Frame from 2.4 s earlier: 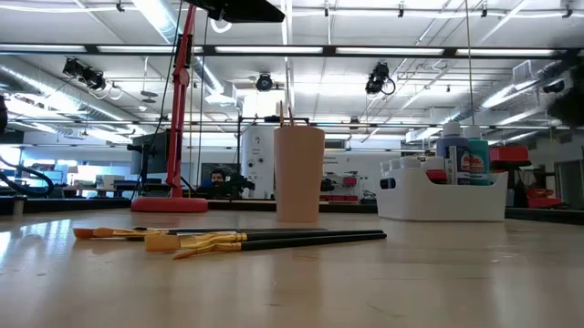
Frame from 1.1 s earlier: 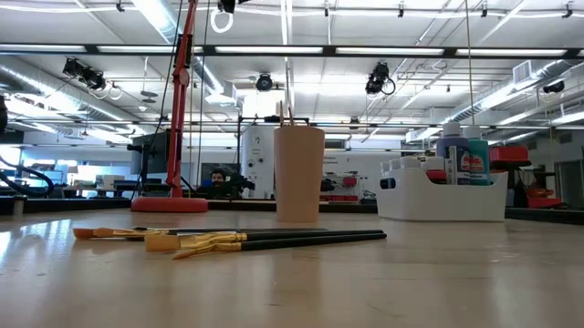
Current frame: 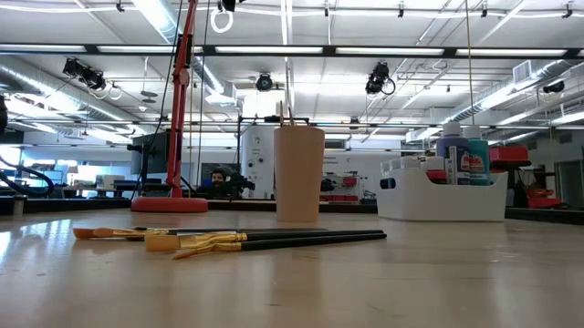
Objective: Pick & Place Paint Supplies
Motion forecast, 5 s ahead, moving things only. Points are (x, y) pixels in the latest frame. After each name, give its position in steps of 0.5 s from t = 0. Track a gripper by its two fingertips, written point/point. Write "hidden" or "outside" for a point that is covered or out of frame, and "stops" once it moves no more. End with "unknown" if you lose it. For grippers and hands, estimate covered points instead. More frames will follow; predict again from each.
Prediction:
thin black paintbrush with silver ferrule: hidden hidden (470, 231) (451, 229) (421, 225) (396, 222) (400, 223) (411, 226) (397, 224) (377, 220) (372, 220)
robot's left gripper: outside outside (288, 4)/(288, 3) (274, 50)/(273, 49) (262, 85)/(262, 81) (264, 69)/(264, 64) (265, 69)/(264, 64) (265, 69)/(264, 64) (264, 70)/(264, 64) (271, 56)/(270, 50) (272, 52)/(272, 47)
robot's right gripper: outside outside (541, 235)/(541, 235) (411, 216)/(411, 216) (382, 198)/(381, 195) (395, 228)/(393, 222) (394, 224)/(394, 223) (410, 218)/(410, 218) (401, 188)/(399, 188) (357, 188)/(358, 188) (363, 201)/(363, 201)

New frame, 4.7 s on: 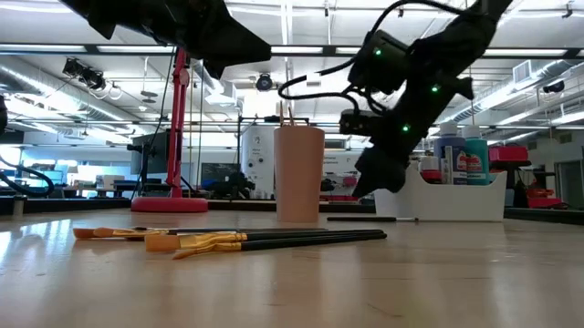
flat paintbrush with gold ferrule: (199, 232) (199, 232) (199, 232) (199, 232) (199, 232) (200, 226) (202, 210) (204, 194) (237, 83) (271, 20) (265, 75)
robot's left gripper: (271, 54)/(271, 49) (272, 53)/(271, 48) (230, 90)/(227, 79) (185, 152)/(178, 147) (144, 164)/(133, 155) (79, 207)/(59, 206) (96, 238)/(84, 246) (88, 240)/(88, 240) (149, 48)/(149, 48) outside (229, 38)/(229, 38)
robot's right gripper: (356, 198)/(357, 198) (361, 183)/(361, 183) (357, 166)/(357, 166) (353, 161)/(353, 161) (342, 157)/(343, 157) (334, 157)/(334, 157) (317, 146)/(317, 146) (317, 145)/(317, 145) (365, 103)/(365, 103) (419, 66)/(419, 66) (420, 124)/(419, 124)

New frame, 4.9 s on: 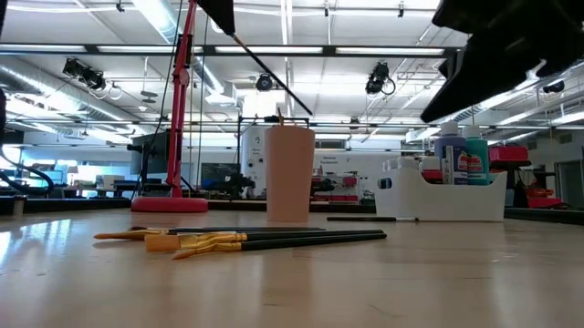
thin black paintbrush with silver ferrule: (372, 220) (372, 220) (372, 220) (372, 220) (372, 220) (372, 220) (372, 218) (369, 218) (364, 218) (360, 218) (357, 218)
flat paintbrush with gold ferrule: (266, 70) (261, 96) (282, 121) (303, 146) (303, 158) (294, 165) (289, 165) stops
robot's left gripper: (230, 33)/(230, 33) (232, 56)/(232, 56) (273, 87)/(271, 88) (310, 101)/(308, 102) (323, 94)/(318, 99) (328, 37)/(325, 42) outside outside stops
robot's right gripper: (424, 118)/(424, 118) (421, 129)/(420, 129) (411, 125)/(410, 125) (399, 132)/(399, 132) (384, 162)/(384, 161) (352, 187)/(355, 182) (357, 222)/(359, 217) (372, 218)/(373, 215) (388, 161)/(390, 161) (416, 184)/(417, 182) (401, 188)/(401, 188)

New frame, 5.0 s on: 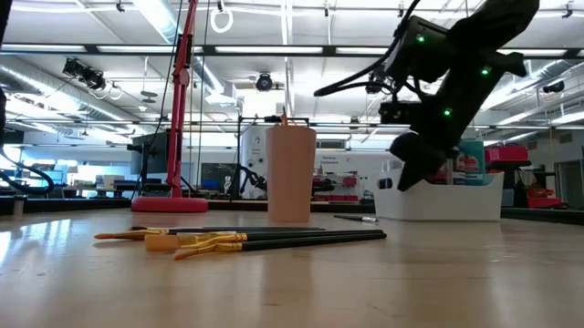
thin black paintbrush with silver ferrule: (357, 218) (359, 218) (359, 218) (359, 218) (351, 218) (346, 194) (351, 142) (341, 101) (320, 118) (297, 128) (273, 159)
flat paintbrush with gold ferrule: (288, 164) (288, 164) (288, 164) (288, 164) (288, 164) (288, 164) (288, 164) (288, 164) (288, 164) (269, 164) (262, 165)
tall pink cup: (290, 174) (290, 174) (290, 174) (290, 174) (290, 174) (290, 174) (290, 174) (290, 174) (290, 174) (270, 173) (265, 173)
robot's left gripper: outside outside outside outside (302, 5)/(299, 6) (296, 6)/(293, 6) outside (261, 5)/(256, 7) (260, 6)/(255, 8) stops
robot's right gripper: (401, 188)/(401, 188) (380, 151)/(380, 151) (387, 176)/(390, 177) (371, 203)/(383, 200) (372, 227)/(379, 225) (383, 211)/(384, 211) (410, 112)/(410, 112) (382, 53)/(382, 53) (356, 94)/(356, 94) (331, 113)/(329, 112) (330, 109)/(324, 102)

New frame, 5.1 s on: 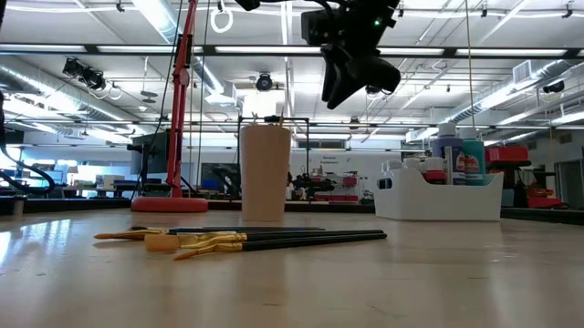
dark-bristled paintbrush with silver ferrule: (228, 229) (228, 229) (228, 229) (228, 229) (228, 229) (231, 228) (251, 187) (262, 127) (261, 71) (246, 99) (259, 135)
robot's left gripper: (256, 8)/(251, 10) (210, 21)/(211, 24) (216, 57)/(216, 48) (176, 158)/(169, 151) (155, 215)/(146, 219) (149, 228)/(142, 233) (169, 212)/(168, 212) (212, 49)/(212, 49) (236, 9)/(235, 9) (223, 58)/(223, 58) (241, 97)/(240, 97)
robot's right gripper: (330, 107)/(325, 100) (377, 60)/(374, 58) (381, 54)/(376, 58) (387, 74)/(381, 81) (386, 75)/(381, 82) (385, 71)/(379, 78) (385, 70)/(379, 78) (385, 72)/(380, 79) (387, 77)/(381, 84) (388, 82)/(383, 88) (389, 84)/(383, 90)

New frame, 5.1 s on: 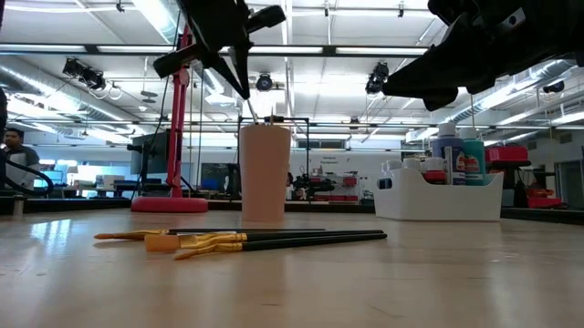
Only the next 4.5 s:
dark-bristled paintbrush with silver ferrule: (263, 141) (265, 149) (266, 164) stops
robot's left gripper: (248, 96)/(246, 98) (257, 97)/(254, 99) (275, 94)/(270, 98) (286, 85)/(285, 89) (301, 29)/(306, 30) (243, 24)/(248, 23) (209, 67)/(216, 62) (214, 64)/(221, 58) stops
robot's right gripper: (389, 84)/(383, 90) (389, 84)/(383, 90) (389, 83)/(383, 90) (389, 84)/(383, 90) (384, 68)/(379, 76) stops

